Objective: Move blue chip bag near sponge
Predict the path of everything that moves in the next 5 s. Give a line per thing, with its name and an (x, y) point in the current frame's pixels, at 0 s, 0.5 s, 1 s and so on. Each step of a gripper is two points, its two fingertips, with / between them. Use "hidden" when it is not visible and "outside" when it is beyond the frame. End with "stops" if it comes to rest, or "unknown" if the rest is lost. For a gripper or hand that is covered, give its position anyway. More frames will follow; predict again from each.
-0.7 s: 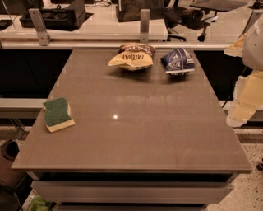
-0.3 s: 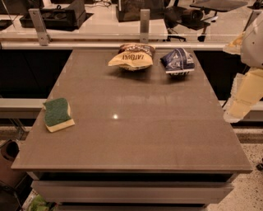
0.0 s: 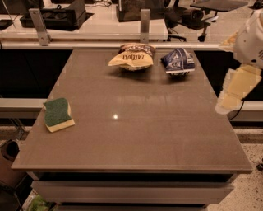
blue chip bag: (178, 62) (178, 62) (178, 62) (178, 62) (178, 62) (178, 62) (178, 61) (177, 60) (176, 59) (174, 59) (176, 54)
robot gripper with yellow fingers: (221, 111)/(220, 47) (203, 97)/(206, 43) (191, 88)/(197, 45) (181, 81)/(189, 49) (176, 78)/(185, 52) (174, 77)/(181, 53) (172, 75)/(180, 54) (173, 73)/(178, 57) (175, 70)/(175, 61) (175, 68)/(175, 63) (177, 63)/(177, 59)

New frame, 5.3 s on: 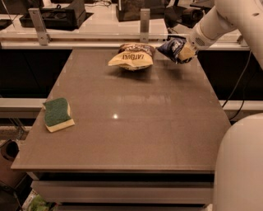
blue chip bag: (178, 50) (176, 48) (174, 45) (170, 47) (161, 58) (150, 68) (134, 78) (118, 88) (103, 97) (103, 98) (109, 125)
robot gripper with yellow fingers: (180, 59)/(179, 54) (180, 56)/(179, 52) (180, 54)/(179, 49) (178, 56)/(176, 51) (172, 66)/(170, 61) (163, 77)/(162, 71) (148, 87)/(147, 81) (134, 98)/(132, 91) (121, 106)/(119, 99) (121, 108)/(118, 96) (122, 118)/(115, 83)

